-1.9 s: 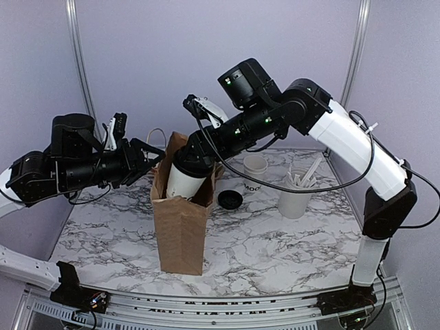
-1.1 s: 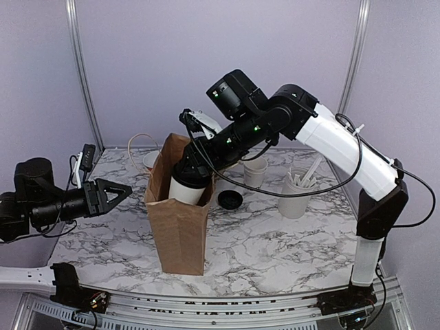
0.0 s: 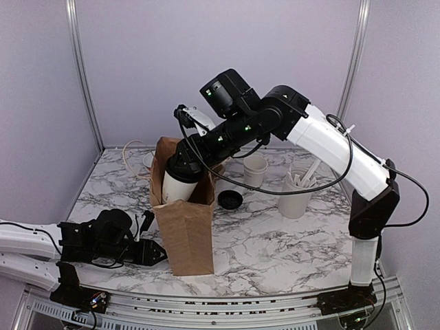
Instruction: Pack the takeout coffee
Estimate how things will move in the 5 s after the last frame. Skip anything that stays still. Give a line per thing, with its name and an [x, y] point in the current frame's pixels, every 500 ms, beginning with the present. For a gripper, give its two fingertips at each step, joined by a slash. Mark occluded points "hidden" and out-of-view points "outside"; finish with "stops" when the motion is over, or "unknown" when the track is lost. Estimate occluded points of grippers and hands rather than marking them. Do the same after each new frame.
brown paper bag: [186, 206] [198, 206] [205, 204] [206, 203] [206, 203] [206, 203] [212, 205] [217, 207] stops
robot's left gripper: [160, 255]/[168, 255] [179, 254]/[187, 255] [185, 253]/[193, 255] [188, 251]/[196, 253] [188, 250]/[196, 252] [189, 249]/[197, 251] [184, 243]/[192, 245] [146, 195]/[156, 194] [137, 145]/[155, 144] [157, 149]/[173, 152] [168, 157]/[174, 159]
robot's right gripper: [173, 169]/[193, 162] [176, 169]/[196, 162] [177, 166]/[197, 159] [179, 167]/[200, 160] [174, 160]/[194, 152] [179, 171]/[199, 164] [189, 181]/[209, 173] [193, 188]/[212, 177] [192, 191]/[210, 179] [192, 192]/[209, 180] [197, 197]/[214, 184]

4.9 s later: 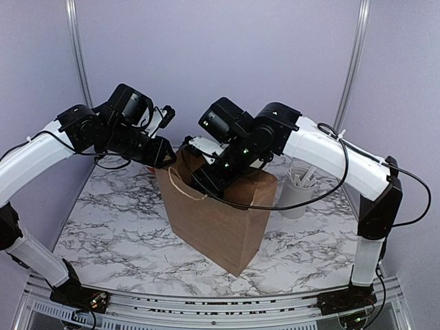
robot's right gripper: [195, 195]/[213, 182] [209, 207]/[226, 193] [220, 224]/[236, 209] [225, 233]/[240, 218] [223, 234]/[238, 219] [220, 232]/[235, 218] [222, 230]/[237, 216] [223, 222]/[239, 207] [220, 218]/[241, 200] [216, 214]/[238, 197] [205, 215]/[228, 199]

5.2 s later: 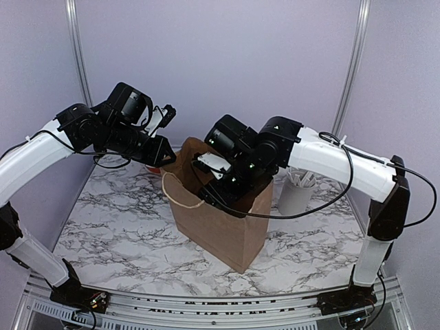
robot's left gripper: [170, 158]/[174, 159] [170, 158]/[174, 159] [170, 151]/[177, 152] [165, 142]/[181, 145] [146, 131]/[175, 132] [126, 129]/[155, 126] stops
robot's right gripper: [202, 212]/[224, 196] [195, 193]/[218, 179] [192, 175]/[217, 163] [194, 148]/[221, 138] [220, 127]/[248, 121] [286, 126]/[312, 129] [313, 172]/[329, 177] [311, 174]/[323, 178] [311, 177]/[319, 180] [312, 176]/[316, 177] [313, 170]/[313, 170]

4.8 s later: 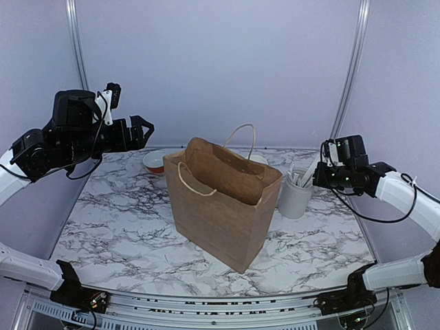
white paper-wrapped straw: [305, 179] [302, 179] [303, 171] [314, 155] [299, 120] [267, 100] [237, 121] hidden hidden hidden hidden
robot's left gripper: [124, 132]/[152, 128] [124, 131]/[152, 128] [124, 131]/[153, 128] [125, 132]/[153, 128] [125, 132]/[153, 128] [125, 132]/[153, 128] [124, 131]/[153, 128] [124, 131]/[153, 128] [124, 131]/[153, 128] [124, 133]/[152, 129] [107, 150]/[135, 142]
robot's right gripper: [314, 176]/[314, 176] [313, 161]/[313, 161] [317, 149]/[317, 149] [327, 136]/[327, 136] [327, 86]/[327, 86] [301, 70]/[301, 70] [256, 99]/[256, 99] [236, 137]/[237, 136] [232, 138]/[249, 127] [278, 116]/[306, 112] [318, 153]/[344, 157]

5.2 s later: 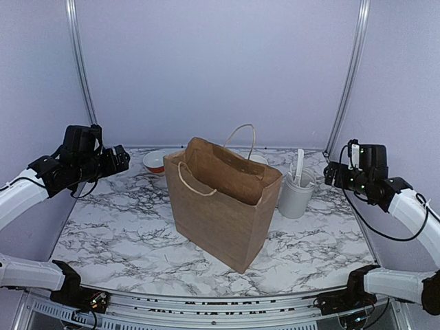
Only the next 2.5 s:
robot's left gripper: [103, 166]/[129, 157] [97, 181]/[121, 172] [84, 182]/[108, 173] [76, 188]/[100, 181] [75, 187]/[98, 180] [82, 185]/[106, 182]
robot's right gripper: [325, 170]/[349, 176] [328, 190]/[353, 194] [333, 187]/[356, 193] [325, 181]/[349, 183] stops

